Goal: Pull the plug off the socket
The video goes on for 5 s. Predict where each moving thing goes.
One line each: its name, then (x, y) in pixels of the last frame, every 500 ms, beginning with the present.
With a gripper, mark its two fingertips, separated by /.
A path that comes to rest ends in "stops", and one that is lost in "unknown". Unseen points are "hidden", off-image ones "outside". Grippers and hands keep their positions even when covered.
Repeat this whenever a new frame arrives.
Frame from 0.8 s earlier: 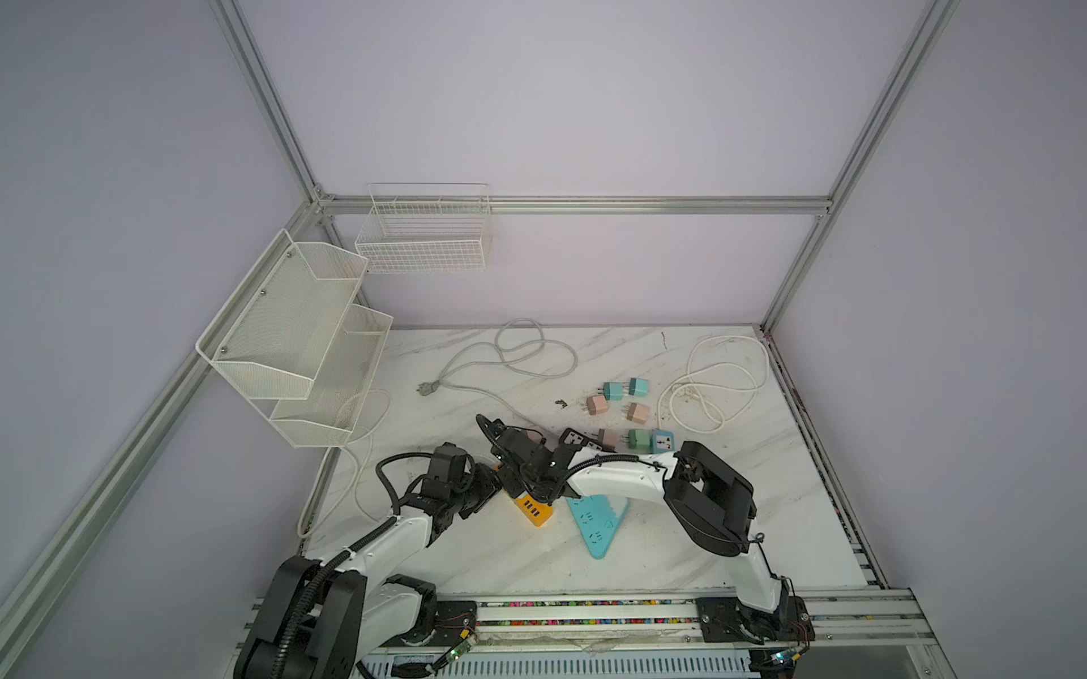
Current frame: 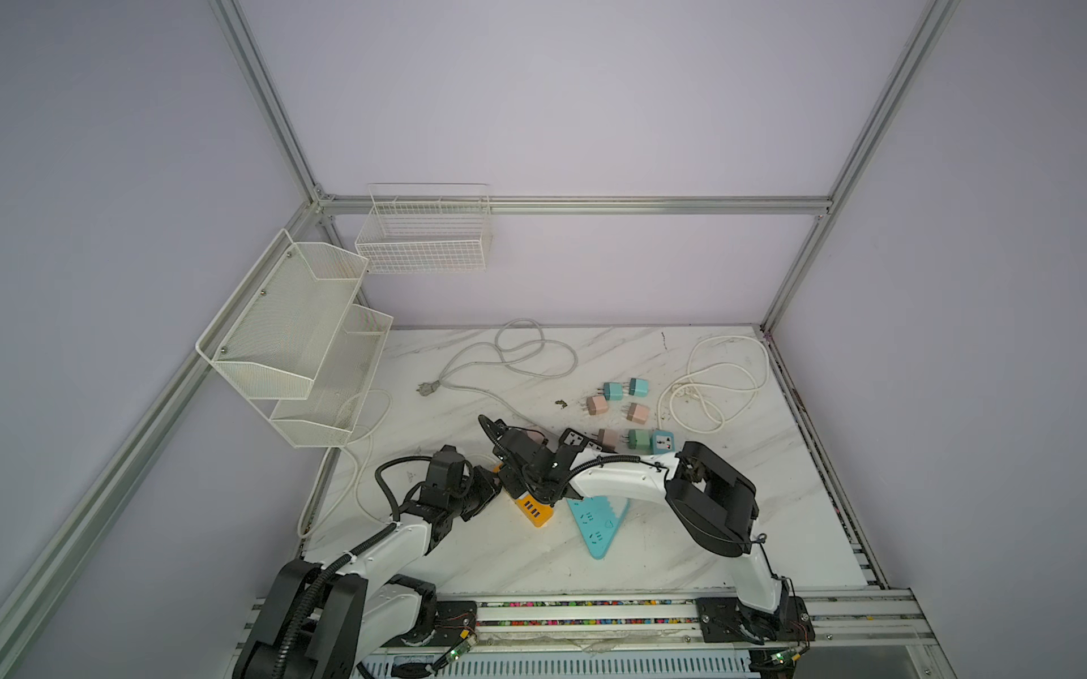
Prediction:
green plug adapter: hidden hidden hidden hidden (511, 450) (535, 447) (558, 445) (552, 449) (548, 455) stops
robot's right gripper: (503, 472)/(513, 465) (504, 471)/(513, 464) (504, 471)/(514, 463) (504, 471)/(514, 464) (499, 464)/(509, 456) (533, 438)/(543, 434) (553, 447)/(562, 447) (547, 448)/(555, 449) (535, 454)/(545, 454) (535, 454)/(549, 454) (540, 432)/(569, 429)

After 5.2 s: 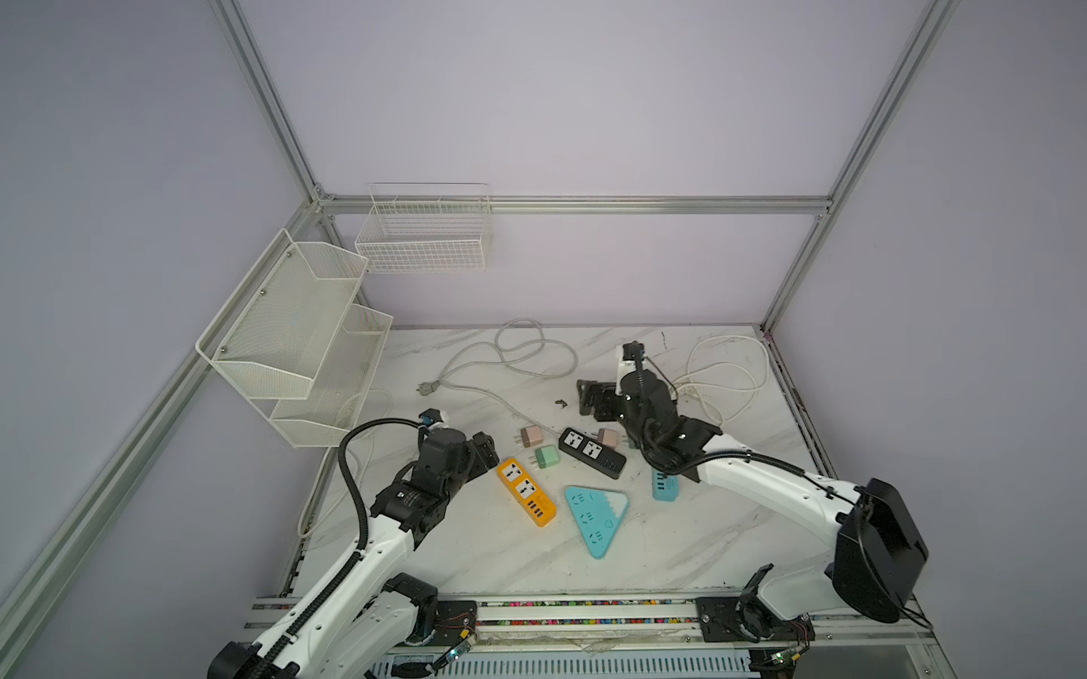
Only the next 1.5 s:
robot's left gripper: (459, 457)/(492, 440) (388, 422)/(432, 406) (411, 423)/(452, 417) (411, 424)/(452, 420)
robot's right gripper: (579, 384)/(618, 383) (714, 391)/(754, 408) (696, 389)/(736, 396) (692, 389)/(730, 394)

